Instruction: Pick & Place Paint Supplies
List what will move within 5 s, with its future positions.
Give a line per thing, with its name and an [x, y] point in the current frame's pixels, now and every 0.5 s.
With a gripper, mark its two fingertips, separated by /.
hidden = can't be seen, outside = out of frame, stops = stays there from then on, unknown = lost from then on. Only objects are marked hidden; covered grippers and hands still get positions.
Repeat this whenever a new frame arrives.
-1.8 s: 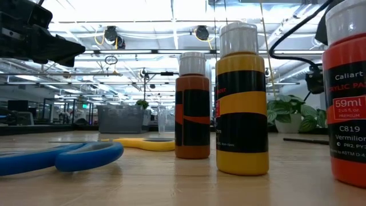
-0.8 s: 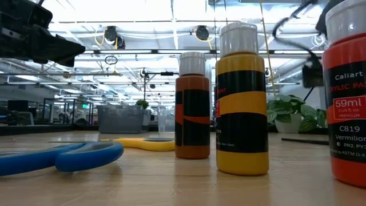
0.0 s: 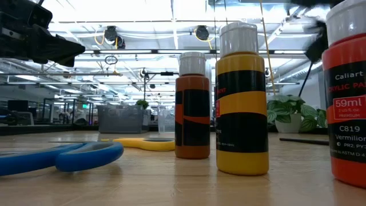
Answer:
black paintbrush with silver ferrule: [320, 142] [320, 142] [320, 142] [320, 142] [320, 142] [320, 142] [314, 142] [288, 144] [261, 144] [253, 143] [255, 143]
robot's right gripper: outside outside outside [361, 153]/[361, 153] [346, 129]/[339, 126] [348, 162]/[339, 159] [328, 161]/[327, 161] [261, 143]/[261, 143] [250, 123]/[249, 122] [268, 140]/[263, 136] [269, 164]/[265, 160]

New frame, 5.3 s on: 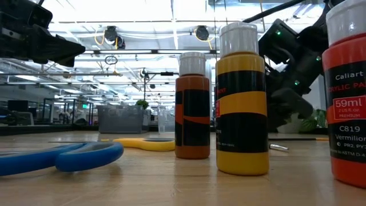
black paintbrush with orange accent: [299, 139] [302, 138] [308, 139] [308, 139] [307, 139] [302, 140] hidden hidden hidden hidden hidden
robot's right gripper: [277, 176]/[277, 175] [254, 143]/[254, 143] [316, 134]/[309, 133] [359, 151]/[351, 148] outside outside [278, 129]/[278, 129] [239, 79]/[239, 79] [249, 103]/[249, 103] [249, 105]/[250, 105] [238, 94]/[242, 95]

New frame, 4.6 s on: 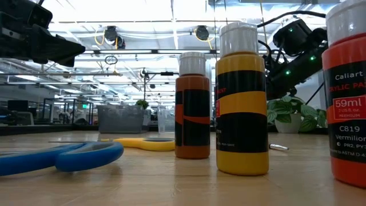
black paintbrush with silver ferrule: [256, 144] [256, 144] [256, 144] [256, 144] [249, 143] hidden hidden [332, 140] [344, 140] [349, 139] hidden
robot's right gripper: [249, 105]/[251, 105] [233, 88]/[236, 90] [249, 106]/[244, 108] [255, 151]/[254, 151] [236, 130]/[236, 130] [238, 149]/[237, 148] [270, 144]/[270, 144] [270, 127]/[270, 127] [354, 141]/[354, 141] [359, 149]/[359, 149] [352, 131]/[352, 131]

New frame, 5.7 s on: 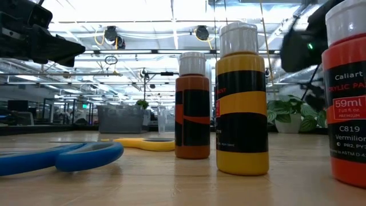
black paintbrush with silver ferrule: hidden hidden [328, 137] [327, 137] [327, 137] [327, 137] [336, 137] [347, 137] stops
robot's right gripper: outside [275, 142]/[275, 142] [287, 121]/[283, 119] [299, 141]/[295, 138] [310, 153]/[305, 151] [315, 162]/[315, 162] [298, 133]/[295, 132] [335, 134]/[335, 131] [331, 143]/[333, 139] [341, 148]/[341, 146] [338, 149]/[338, 149]

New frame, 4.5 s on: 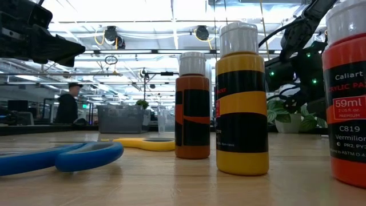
black paintbrush with silver ferrule: [347, 137] [345, 137] [328, 137] [305, 137] [299, 137] [291, 135] [281, 131] hidden hidden hidden hidden
robot's right gripper: [341, 148]/[341, 146] [338, 149]/[338, 149] [309, 152]/[309, 152] [271, 148]/[270, 148] [286, 161]/[285, 160] [288, 164]/[288, 164] [236, 118]/[236, 118] [211, 68]/[211, 68] [225, 87]/[225, 87] [224, 91]/[229, 94] [231, 69]/[235, 73]

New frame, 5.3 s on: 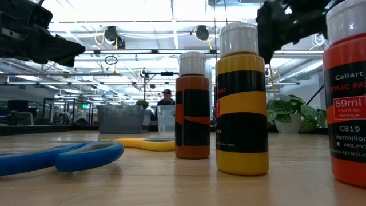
blue paint bottle: hidden hidden hidden hidden hidden hidden hidden [309, 33] [255, 54] hidden [220, 82]
robot's left gripper: [85, 49]/[81, 47] [85, 49]/[81, 47] [85, 49]/[81, 47] [85, 49]/[81, 47] [85, 49]/[81, 47] [85, 49]/[81, 47] [85, 49]/[81, 47] [85, 48]/[81, 47] [86, 13]/[82, 9] [96, 28]/[94, 23] [136, 39]/[133, 21]
robot's right gripper: [234, 50]/[233, 57] [279, 3]/[263, 19] outside outside/[361, 116] outside/[359, 119] outside/[355, 152] outside/[338, 154] [358, 76]/[329, 81] [242, 74]/[239, 76] [223, 85]/[223, 88] [207, 97]/[207, 99]

